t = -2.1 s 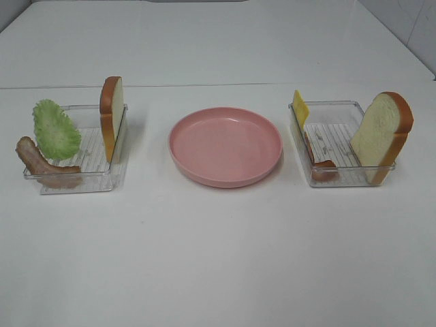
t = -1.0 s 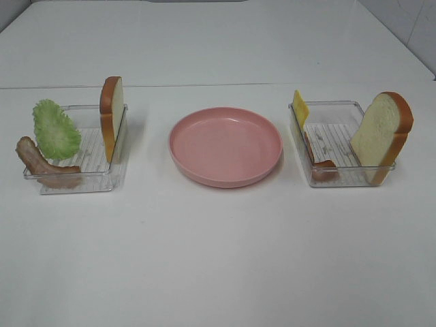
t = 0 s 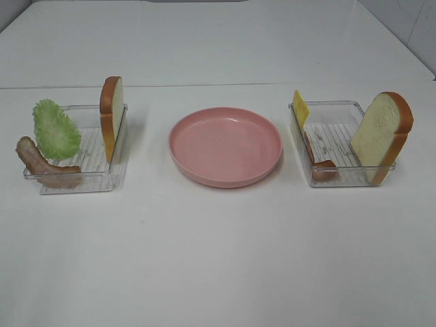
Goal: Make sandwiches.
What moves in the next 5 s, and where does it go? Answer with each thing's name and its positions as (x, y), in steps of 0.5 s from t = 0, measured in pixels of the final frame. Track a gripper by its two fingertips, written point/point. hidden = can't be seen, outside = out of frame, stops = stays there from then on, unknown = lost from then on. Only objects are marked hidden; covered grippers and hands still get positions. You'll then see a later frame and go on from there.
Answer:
bread slice: (112, 119) (112, 119) (112, 119) (112, 119) (112, 119) (112, 119) (112, 119) (112, 119) (109, 119) (109, 97) (132, 56)
black robot gripper: outside outside outside outside (65, 65)/(130, 59) (79, 90)/(140, 85) (88, 101)/(141, 96) (95, 107)/(140, 102) (97, 96)/(120, 102) (92, 68)/(119, 77) (108, 26)/(139, 33)

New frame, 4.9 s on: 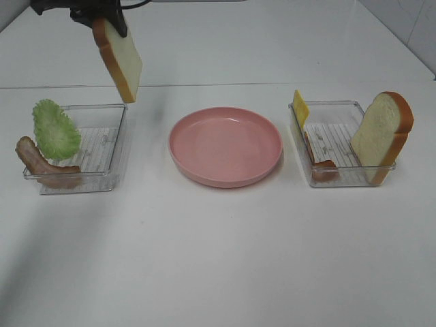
bread slice: (118, 59) (172, 50) (208, 56) (219, 85) (229, 111) (237, 129) (228, 136) (226, 138) (222, 143) stops
black robot gripper: (96, 28)/(125, 36) (142, 22)/(176, 25) (176, 33)/(210, 32) (189, 67)/(220, 65) (201, 97)/(229, 94) (209, 113)/(236, 110) (191, 131)/(243, 112) (190, 128)/(241, 110) (181, 117)/(232, 108) (172, 89)/(226, 87) (160, 46)/(216, 43)

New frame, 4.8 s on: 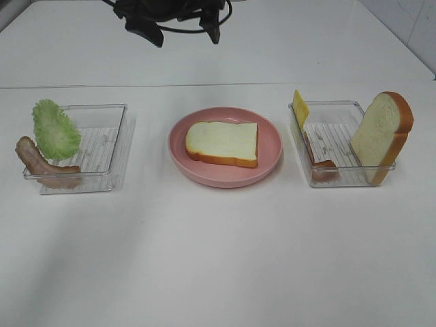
green lettuce leaf: (56, 130) (56, 130) (56, 130) (56, 130) (56, 130) (56, 130) (56, 130) (56, 130) (56, 130) (58, 127) (96, 109)
black robot gripper: (160, 46)/(216, 43) outside outside (0, 56)/(38, 48) (0, 82)/(38, 74) (0, 97)/(50, 90) (6, 114)/(61, 106) (19, 126)/(63, 119) (34, 119)/(50, 118) (42, 113)/(50, 115) (82, 96)/(90, 96)

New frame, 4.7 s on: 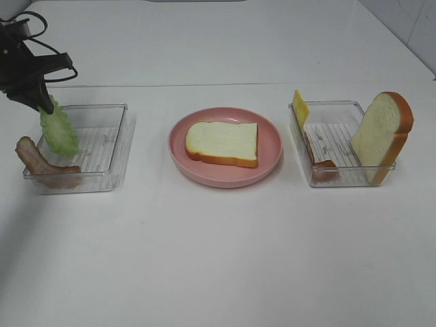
green lettuce leaf: (59, 126) (114, 101) (170, 76) (223, 55) (255, 98) (256, 121) (240, 133) (229, 137) (223, 138) stops
black robot gripper: (44, 112)/(52, 113) (101, 88)/(109, 87) (159, 63)/(166, 62) (215, 44)/(221, 40) (247, 87)/(253, 83) (246, 111)/(253, 108) (220, 123)/(230, 119) (201, 132)/(236, 116) (191, 121)/(240, 98) (168, 92)/(223, 74) (126, 52)/(188, 47)

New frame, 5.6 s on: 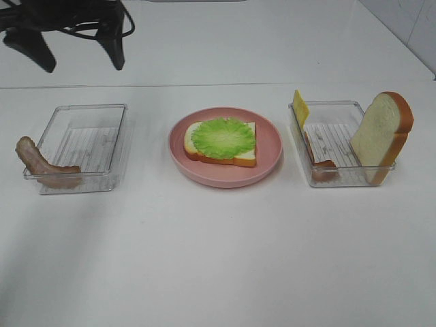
bacon strip: (46, 168) (46, 168) (46, 168) (46, 168) (46, 168) (46, 168) (45, 167) (45, 167) (44, 145) (84, 103) (151, 57)
black robot gripper: (52, 72)/(120, 69) (3, 112)/(53, 108) (0, 131)/(55, 127) (0, 148)/(61, 144) (11, 155)/(54, 153) (24, 159)/(43, 159) (27, 160)/(37, 160) (25, 158)/(34, 158) (31, 132)/(39, 132) (74, 89)/(81, 88) (138, 43)/(145, 40)

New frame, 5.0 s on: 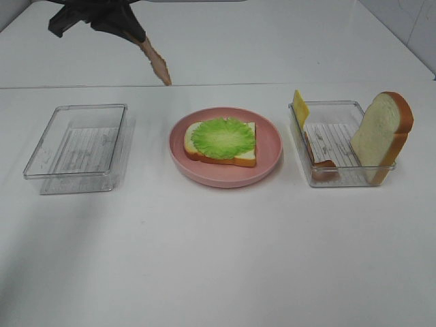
bacon strip: (151, 57) (211, 77) (250, 101) (254, 116) (244, 127) (235, 131) (228, 131) (224, 133) stops
black robot gripper: (138, 43)/(145, 40) (205, 63)/(211, 59) (246, 87)/(252, 83) (248, 104)/(254, 100) (228, 123)/(235, 120) (214, 133)/(221, 131) (200, 134)/(217, 130) (187, 122)/(235, 102) (177, 107)/(233, 91) (173, 93)/(234, 82) (150, 41)/(217, 33)

